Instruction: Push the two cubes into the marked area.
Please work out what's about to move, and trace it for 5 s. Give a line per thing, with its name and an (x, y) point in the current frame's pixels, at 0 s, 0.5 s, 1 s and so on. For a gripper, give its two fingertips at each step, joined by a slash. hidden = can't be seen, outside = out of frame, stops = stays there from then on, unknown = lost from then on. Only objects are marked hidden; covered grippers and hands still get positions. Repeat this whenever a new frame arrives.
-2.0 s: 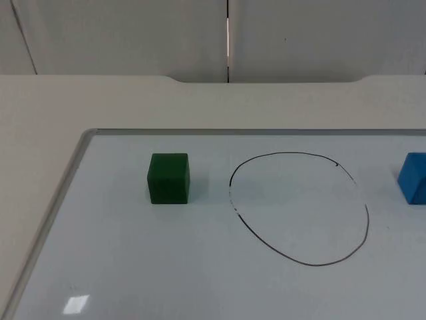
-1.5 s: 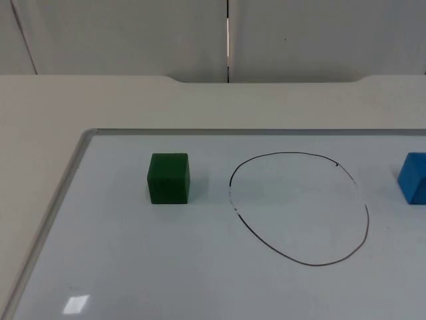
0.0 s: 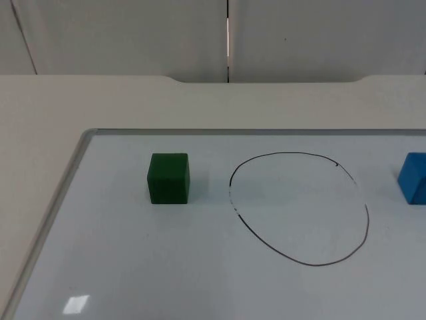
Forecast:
green cube: (169, 178) (169, 178) (169, 178) (169, 178) (169, 178) (169, 178) (169, 178) (169, 178) (169, 178) (173, 179) (181, 181)
robot's left gripper: outside outside outside/(7, 127) (34, 109)/(34, 109) (86, 109)/(86, 109) (114, 122)/(114, 122) (119, 134)/(119, 134) (119, 144)/(119, 144) (127, 168)/(127, 168) (148, 182)/(148, 182) (156, 186)/(156, 186)

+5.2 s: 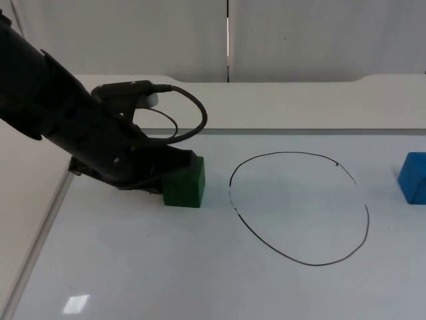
green cube: (184, 181) (192, 182) (200, 184) (208, 185) (221, 187) (234, 187) (247, 187) (260, 188) (275, 190) (279, 190) (279, 190)
robot's left gripper: (164, 188)/(164, 188) (170, 189)/(170, 189) (177, 190)/(177, 190) (187, 194)/(187, 194) (199, 197)/(199, 197) (207, 194)/(207, 194) (213, 194)/(213, 194) (241, 191)/(241, 191) (254, 191)/(254, 191) (257, 199)/(257, 199) (193, 68)/(193, 68)

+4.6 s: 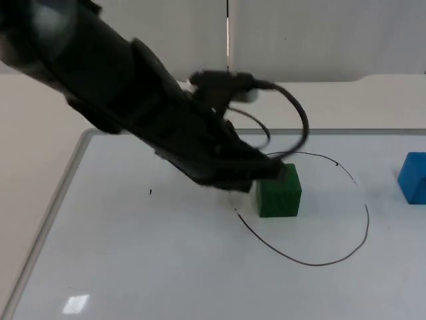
robot's left gripper: (251, 188)/(251, 188) (181, 36)/(181, 36) outside (91, 7)/(91, 7) (44, 27)/(44, 27) outside outside outside outside stops

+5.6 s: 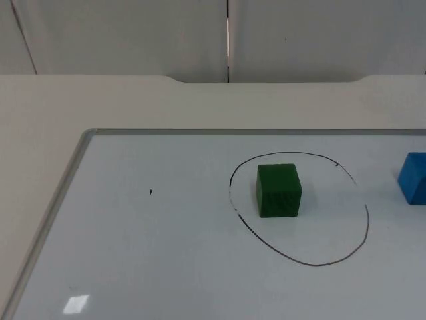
blue cube: (423, 178) (423, 178) (423, 178) (423, 178) (423, 178) (423, 178) (423, 178) (415, 179) (406, 180) (392, 182) (385, 185)

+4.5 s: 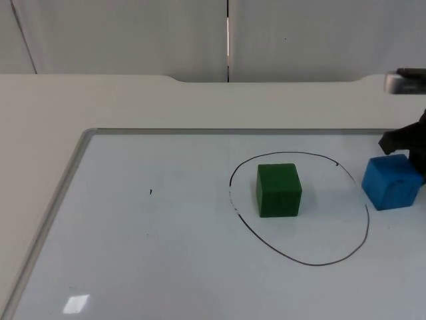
blue cube: (392, 182) (385, 185) (371, 184) (358, 184) (345, 184) (336, 185) (327, 186) (319, 187) stops
robot's right gripper: outside outside (414, 197)/(414, 197) (401, 195)/(401, 195) (395, 184)/(395, 184) (364, 183)/(364, 183) (423, 127)/(423, 127) outside outside outside outside

